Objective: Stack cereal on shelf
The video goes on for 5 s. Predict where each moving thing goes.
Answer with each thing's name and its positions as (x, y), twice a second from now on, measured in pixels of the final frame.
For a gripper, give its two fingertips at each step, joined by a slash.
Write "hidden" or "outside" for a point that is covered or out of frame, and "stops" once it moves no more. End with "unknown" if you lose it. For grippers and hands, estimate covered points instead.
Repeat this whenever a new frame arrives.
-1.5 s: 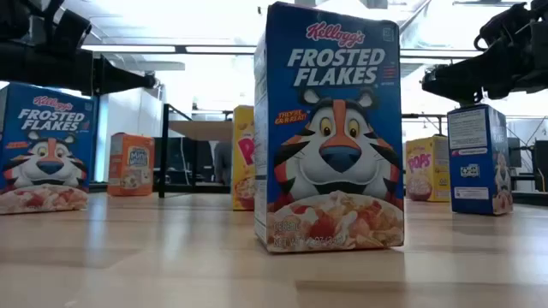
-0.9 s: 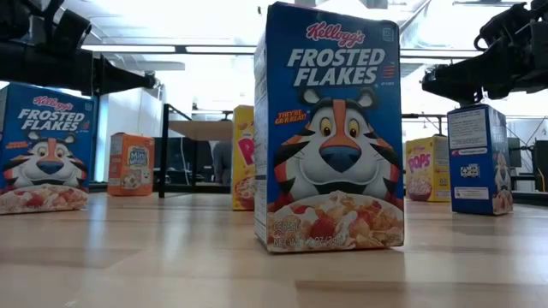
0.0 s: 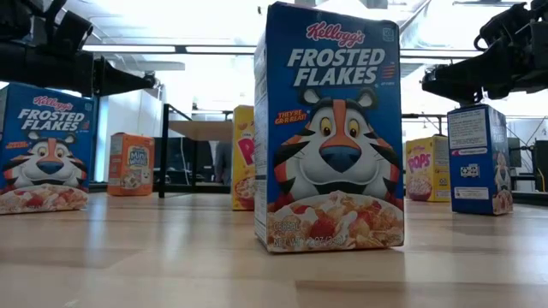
robot's left gripper: (148, 84)/(151, 84) (148, 84)/(151, 84) (148, 84)/(151, 84) (148, 84)/(151, 84) (148, 84)/(151, 84) (148, 84)/(151, 84) (148, 84)/(151, 84) (148, 84)/(151, 84) (148, 84)/(151, 83) (149, 73)/(149, 65) (146, 66)/(150, 54)

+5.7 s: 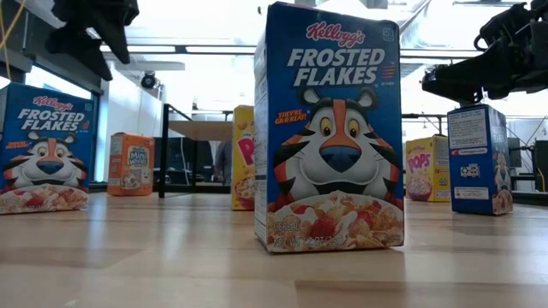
blue Frosted Flakes cereal box: (43, 149) (43, 149) (43, 149) (43, 149) (43, 149) (42, 146) (50, 137) (88, 109) (126, 82) (164, 55) (195, 39)
robot's left gripper: (110, 81)/(125, 66) (74, 86)/(93, 70) (59, 93)/(83, 77) (53, 113)/(77, 104) (48, 123)/(66, 120) (51, 122)/(63, 120) (56, 114)/(64, 110) (96, 93)/(100, 84) (140, 59)/(141, 48) (177, 23)/(176, 23) (197, 19)/(196, 25)

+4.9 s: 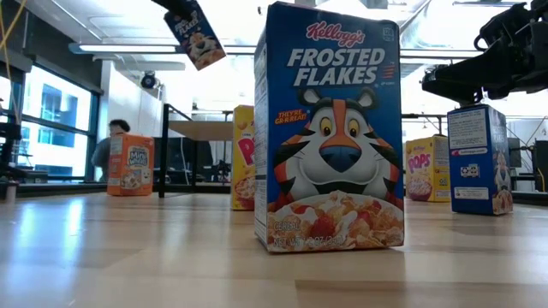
blue Frosted Flakes cereal box: (194, 34) (199, 56) (204, 78) (208, 96) (208, 99) (208, 101) stops
robot's left gripper: (193, 16)/(193, 22) (207, 38)/(206, 43) (211, 64)/(207, 66) (213, 82)/(209, 83) (214, 88)/(210, 88) (215, 92)/(211, 92) (215, 92)/(210, 92) (215, 89)/(210, 90) (217, 76)/(214, 78) (220, 46)/(220, 45) (225, 3)/outside

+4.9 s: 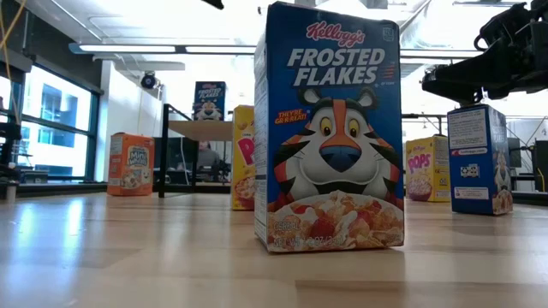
robot's left gripper: (223, 8)/outside (228, 14)/outside (242, 34)/(237, 17) (248, 28)/(240, 8) (224, 2)/outside (199, 15)/outside (189, 37)/(184, 13) (194, 38)/(189, 15) stops
robot's right gripper: (433, 76)/(421, 87) (433, 75)/(421, 86) (432, 80)/(420, 84) (433, 75)/(420, 84) (432, 50)/(420, 70) (437, 25)/(422, 48) outside/(439, 2) outside outside outside/(337, 8) (318, 45)/(336, 68)

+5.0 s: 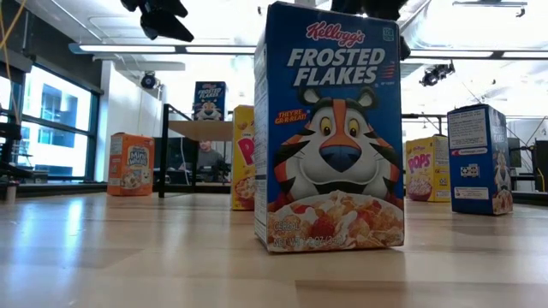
robot's left gripper: (193, 39)/(186, 17) (193, 40)/(185, 19) (192, 41)/(184, 20) (192, 41)/(184, 20) (192, 41)/(184, 20) (192, 41)/(185, 20) (192, 41)/(185, 20) (192, 41)/(185, 20) (192, 41)/(185, 20) (192, 41)/(185, 20) (196, 43)/(195, 28)
robot's right gripper: (318, 45)/(336, 68) (316, 65)/(337, 87) (316, 68)/(339, 89) (313, 93)/(338, 111) (311, 108)/(337, 124) (313, 119)/(340, 132) (319, 122)/(333, 129) (315, 83)/(327, 90) (312, 37)/(320, 44) (319, 25)/(320, 31) (337, 49)/(337, 53)

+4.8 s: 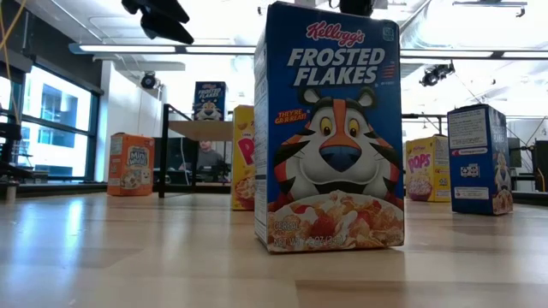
robot's left gripper: (194, 42)/(189, 24) (198, 43)/(203, 32) (197, 54)/(205, 47) stops
robot's right gripper: (334, 45)/(334, 49) (340, 53)/(338, 56) (333, 74)/(331, 77) (333, 77)/(331, 80) (333, 79)/(331, 83) (331, 85)/(330, 88) (333, 87)/(332, 90) (332, 85)/(332, 90) (336, 69)/(336, 75) (342, 44)/(342, 52) (343, 3)/(341, 16)

